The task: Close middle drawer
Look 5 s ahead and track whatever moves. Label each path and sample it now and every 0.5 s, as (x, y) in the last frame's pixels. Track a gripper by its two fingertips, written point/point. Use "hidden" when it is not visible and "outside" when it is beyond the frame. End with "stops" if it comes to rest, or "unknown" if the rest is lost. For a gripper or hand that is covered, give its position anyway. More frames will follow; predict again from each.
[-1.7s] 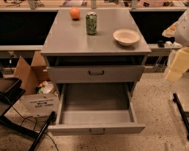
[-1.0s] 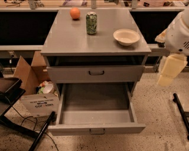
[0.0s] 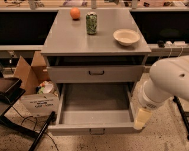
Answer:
gray drawer with black handle: (96, 109) (96, 109) (96, 109) (96, 109) (96, 109) (96, 109) (96, 109) (96, 109) (96, 107) (96, 106) (96, 105)
robot gripper: (139, 96)/(137, 128) (137, 104)/(135, 129) (134, 112)/(133, 130) (132, 119)/(132, 128) (130, 133)/(129, 138) (127, 140)/(126, 144) (123, 142)/(123, 145) (120, 139)/(120, 142) (119, 134)/(119, 136) (118, 130)/(117, 132) (118, 127)/(117, 129)

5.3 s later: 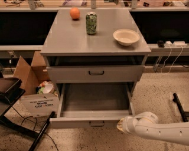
gray drawer with black handle: (96, 104) (96, 104) (96, 103) (96, 102) (96, 101) (96, 98) (96, 97) (95, 96) (95, 95) (95, 94) (96, 93)
robot gripper: (118, 125)/(117, 127) (117, 125)/(116, 127) (116, 123)/(116, 125) (115, 121)/(115, 123) (114, 119)/(113, 121) (113, 115)/(112, 117) (112, 112)/(111, 114) (112, 111)/(111, 113) (111, 108)/(110, 110) (110, 105)/(109, 108) (109, 103)/(108, 106)

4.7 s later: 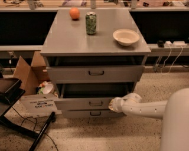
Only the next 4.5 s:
gray drawer with black handle: (95, 94) (96, 93) (96, 92) (95, 91) (95, 91) (95, 90) stops
robot gripper: (110, 104)/(109, 107) (109, 103)/(108, 105) (109, 101)/(108, 103) (108, 99)/(108, 102) (108, 98)/(107, 103) (109, 96)/(109, 111) (109, 95)/(109, 112) (108, 95)/(108, 108) (110, 96)/(110, 104) (112, 97)/(112, 103)

